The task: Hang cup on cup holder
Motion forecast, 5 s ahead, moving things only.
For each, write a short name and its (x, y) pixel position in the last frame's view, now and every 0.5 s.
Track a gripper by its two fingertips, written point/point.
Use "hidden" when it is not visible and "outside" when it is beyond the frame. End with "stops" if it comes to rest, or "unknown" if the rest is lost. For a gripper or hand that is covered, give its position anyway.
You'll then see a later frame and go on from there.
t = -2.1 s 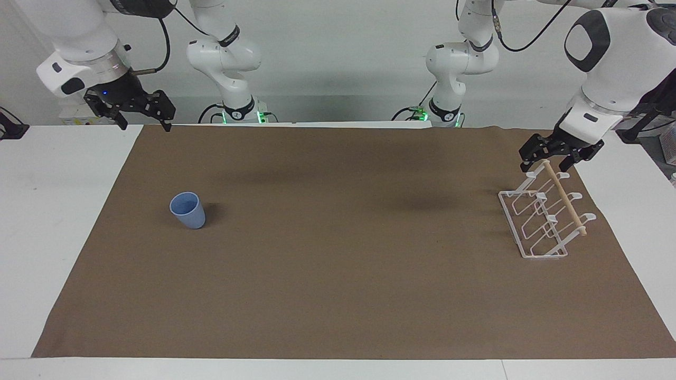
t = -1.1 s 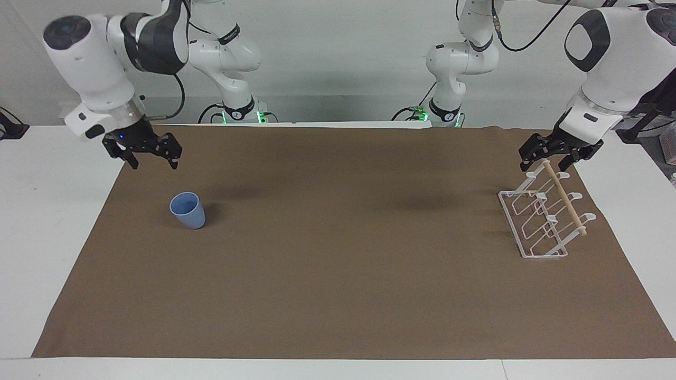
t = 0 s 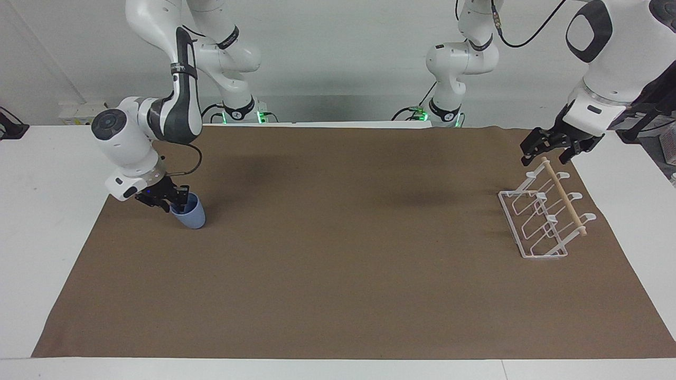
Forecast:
blue cup: (188, 210) (189, 204) (251, 167) (335, 157) (379, 156) (391, 155) (389, 155) (388, 156) (386, 156) (396, 161) (457, 175)
robot's left gripper: (528, 162)/(563, 159) (530, 162)/(564, 159) (530, 161)/(564, 158) (470, 169)/(491, 157) (432, 170)/(435, 147) (412, 171)/(412, 147) (403, 168)/(403, 144) (393, 178)/(392, 153) (388, 176)/(387, 155) (393, 177)/(392, 156) (460, 193)/(457, 171)
robot's right gripper: (168, 210)/(184, 209) (175, 205)/(176, 204) (236, 171)/(237, 170) (324, 158)/(325, 158) (373, 156)/(374, 156) (381, 154)/(381, 154) (380, 154)/(381, 154) (380, 155)/(380, 155) (378, 155)/(378, 155) (362, 157)/(370, 156) (269, 169)/(290, 166)

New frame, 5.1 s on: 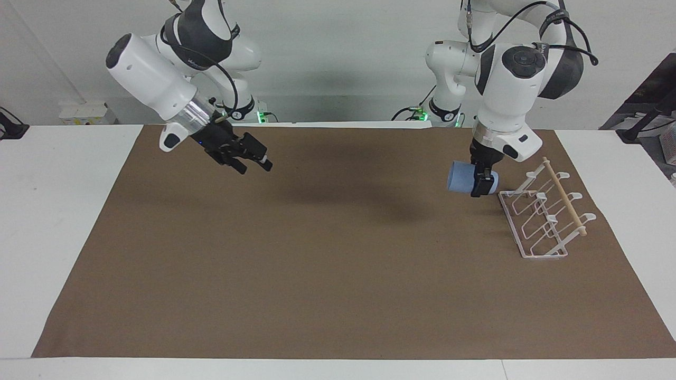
blue cup: (472, 178) (554, 189) (589, 208) (578, 209) (576, 210) (571, 215) (565, 220) (542, 232) stops
robot's left gripper: (475, 195)/(472, 173) (564, 203)/(559, 181) (602, 220)/(595, 196) (590, 222)/(584, 197) (589, 222)/(582, 198) (586, 226)/(578, 203) (581, 231)/(574, 208) (578, 231)/(570, 203) (579, 229)/(571, 201) (591, 212)/(585, 181) (561, 190)/(569, 162)
robot's right gripper: (248, 171)/(271, 168) (162, 138)/(197, 142) (133, 124)/(173, 128) stops

